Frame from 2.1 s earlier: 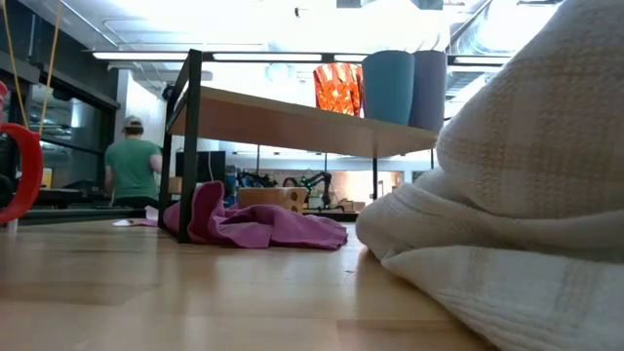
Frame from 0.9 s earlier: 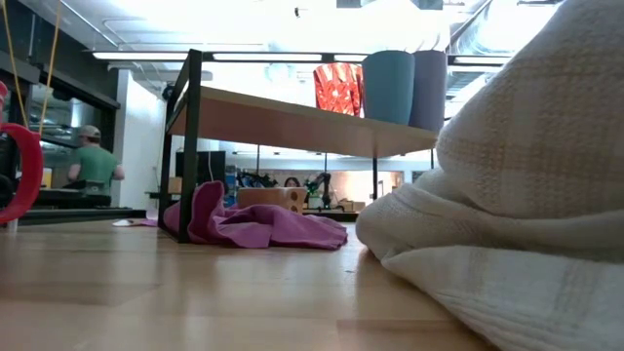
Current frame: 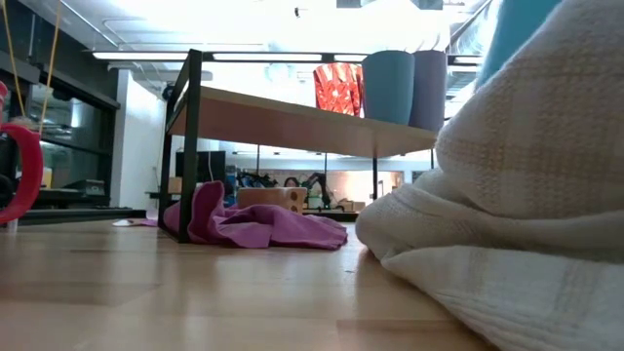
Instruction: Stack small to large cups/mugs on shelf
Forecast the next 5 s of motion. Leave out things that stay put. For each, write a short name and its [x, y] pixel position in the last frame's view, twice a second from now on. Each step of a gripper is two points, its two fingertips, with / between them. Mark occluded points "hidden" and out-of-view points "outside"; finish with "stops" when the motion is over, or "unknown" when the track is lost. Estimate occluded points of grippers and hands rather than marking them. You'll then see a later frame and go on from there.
turquoise plastic mug: [522, 47] [449, 45] [401, 37] [353, 29] [343, 29] [343, 31] [342, 33] [341, 46] [339, 58] [338, 62] [336, 67]
right gripper: outside outside outside outside outside outside outside outside [354, 28]/[350, 32] [354, 36]/[350, 39] [354, 43]/[350, 47]

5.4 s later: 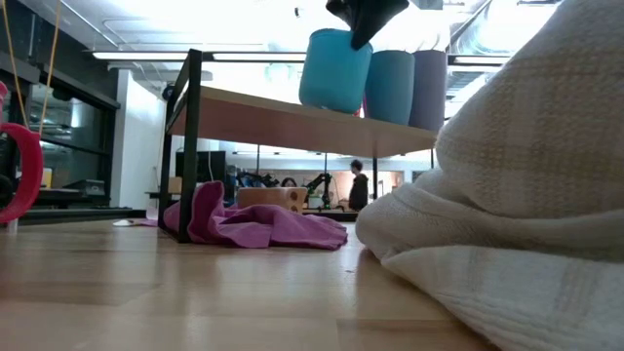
right gripper: [354, 50]/[350, 53] [353, 55]/[349, 57] [353, 57]/[349, 59] [355, 56]/[351, 59] [356, 59]/[352, 61] [356, 57]/[352, 60] [353, 54]/[349, 57] [350, 53]/[346, 56] [348, 48]/[341, 51] [341, 41]/[333, 43] outside

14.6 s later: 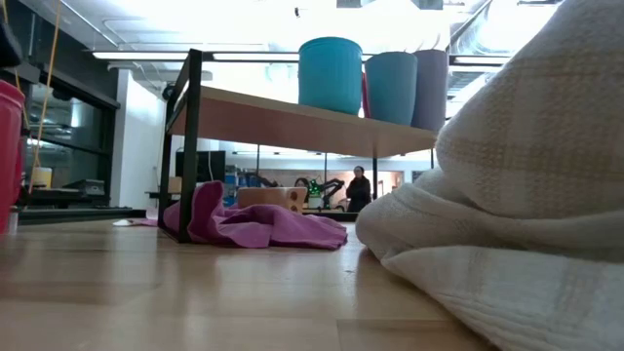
red plastic mug: [8, 156] [8, 156] [8, 156] [8, 156] [9, 157] [11, 161] [18, 146] [48, 115] [49, 109] [40, 123] [33, 136]
left gripper: outside outside outside outside outside outside outside [35, 83]/[47, 85] [26, 83]/[38, 85] [12, 96]/[23, 98] [5, 109]/[15, 112]

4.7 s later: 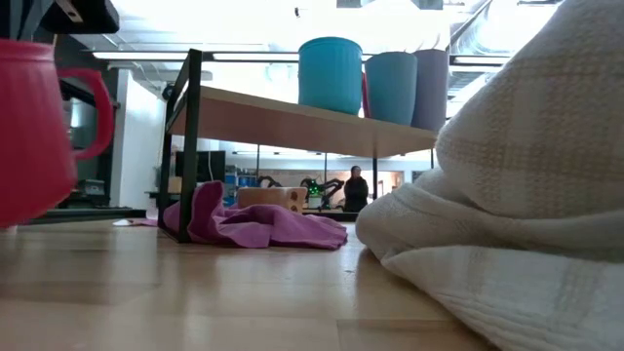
red plastic mug: [35, 132] [32, 139] [29, 147] [29, 152] [33, 152] [37, 155] [35, 154] [25, 148] [30, 112] [69, 33] [143, 2]
left gripper: [6, 105]/[17, 107] [4, 112]/[13, 115] [1, 119]/[10, 122] [1, 123]/[10, 127] [4, 123]/[14, 127] [9, 124]/[19, 128] [8, 124]/[17, 128] [0, 117]/[6, 122] [0, 119]/[0, 124] outside outside

